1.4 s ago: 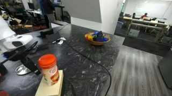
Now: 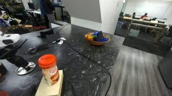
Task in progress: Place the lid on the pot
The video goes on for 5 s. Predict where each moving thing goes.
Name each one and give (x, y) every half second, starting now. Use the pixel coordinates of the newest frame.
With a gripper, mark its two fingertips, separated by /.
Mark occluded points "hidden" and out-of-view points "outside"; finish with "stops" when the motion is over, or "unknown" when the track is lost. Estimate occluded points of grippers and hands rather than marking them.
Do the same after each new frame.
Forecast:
gripper: (29, 69)/(21, 67) (21, 66)/(8, 66) (22, 65)/(8, 67) (22, 66)/(8, 67) (26, 65)/(12, 67) (30, 65)/(16, 67) (29, 67)/(14, 69) (27, 68)/(15, 69) (25, 67)/(20, 68) (23, 67)/(23, 67) (24, 65)/(23, 65)

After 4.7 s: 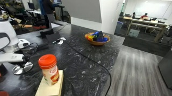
silver metal lid: (23, 68) (24, 64) (20, 64) (8, 69) hidden hidden hidden hidden hidden hidden hidden
gripper: (23, 67)/(23, 67) (25, 63)/(25, 63) (22, 60)/(22, 60) (8, 67)/(7, 67) outside outside outside outside outside outside outside

